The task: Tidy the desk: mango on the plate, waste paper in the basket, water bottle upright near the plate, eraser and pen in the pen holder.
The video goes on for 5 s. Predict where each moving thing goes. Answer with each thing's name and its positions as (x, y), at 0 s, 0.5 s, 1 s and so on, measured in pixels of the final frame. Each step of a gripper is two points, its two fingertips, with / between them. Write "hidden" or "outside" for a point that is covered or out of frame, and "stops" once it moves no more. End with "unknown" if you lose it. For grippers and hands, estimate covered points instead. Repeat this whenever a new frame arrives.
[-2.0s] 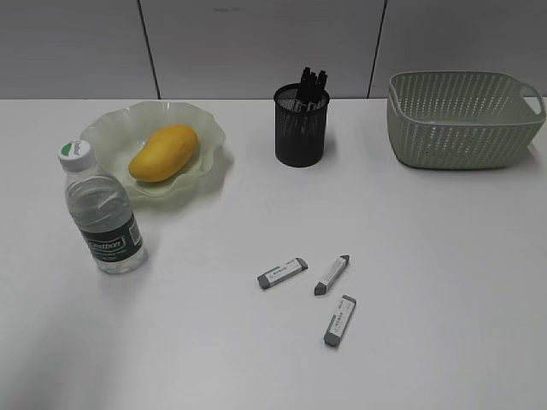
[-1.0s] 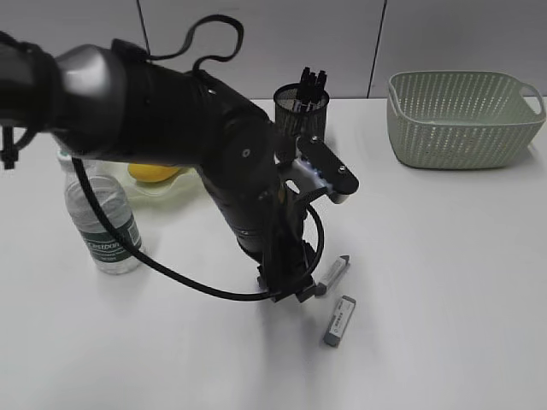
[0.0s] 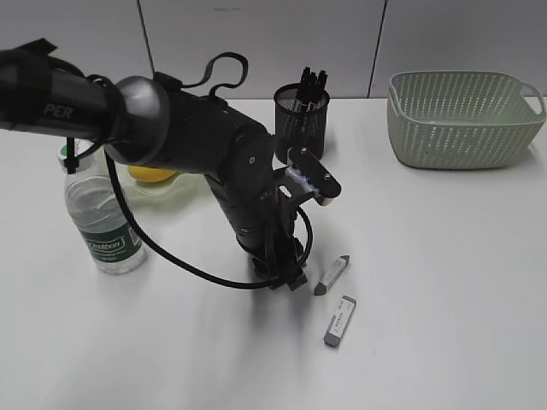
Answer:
grey and white eraser: hidden hidden (306, 88) hidden hidden (299, 139) stops
robot's left gripper: (272, 255)/(285, 274) (298, 204)/(305, 212) outside/(310, 5) (307, 39)/(316, 42) (298, 49)/(324, 59) (272, 24)/(294, 30) (113, 157)/(133, 172) outside outside stops

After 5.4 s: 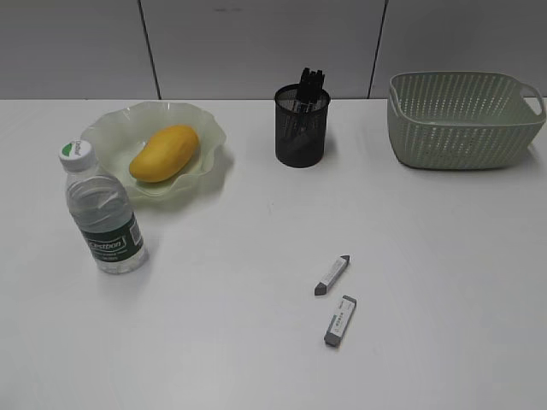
grey and white eraser: (340, 320) (340, 320) (340, 320) (340, 320) (341, 321) (344, 324) (403, 284) (311, 97) (304, 97) (296, 109) (296, 122)
robot's right gripper: outside outside (462, 282)/(493, 273) (354, 289)/(385, 285) (318, 310)/(361, 317) (330, 317)/(357, 322) (396, 294)/(410, 290) (305, 66)/(317, 61) (298, 63)/(308, 61) (296, 82)/(319, 78) (383, 60)/(414, 49)

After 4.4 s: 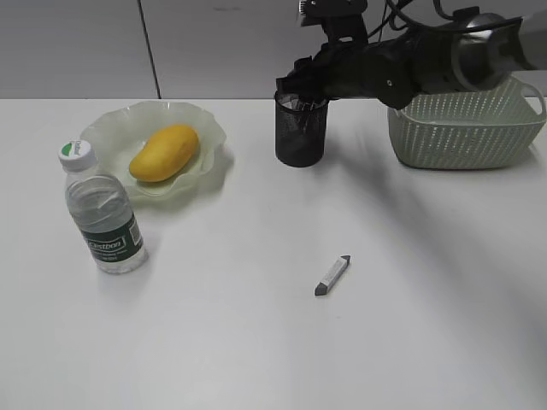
grey and white eraser: (296, 107) (296, 122) (296, 122) (296, 122) (296, 122) hidden hidden hidden hidden (296, 122) (296, 122)
robot's left gripper: outside outside outside outside outside outside (182, 248)/(201, 263) (316, 230)/(353, 253) (324, 266)/(343, 282) (336, 92)/(341, 94) (304, 54)/(309, 56)
robot's right gripper: (294, 80)/(316, 76) (366, 49)/(396, 38) outside outside stops

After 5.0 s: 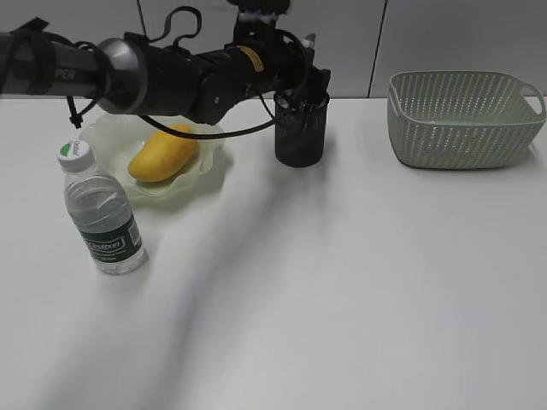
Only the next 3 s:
robot's left gripper: (304, 54)/(309, 56) (293, 66)/(317, 71) (240, 27)/(263, 32) outside outside stops

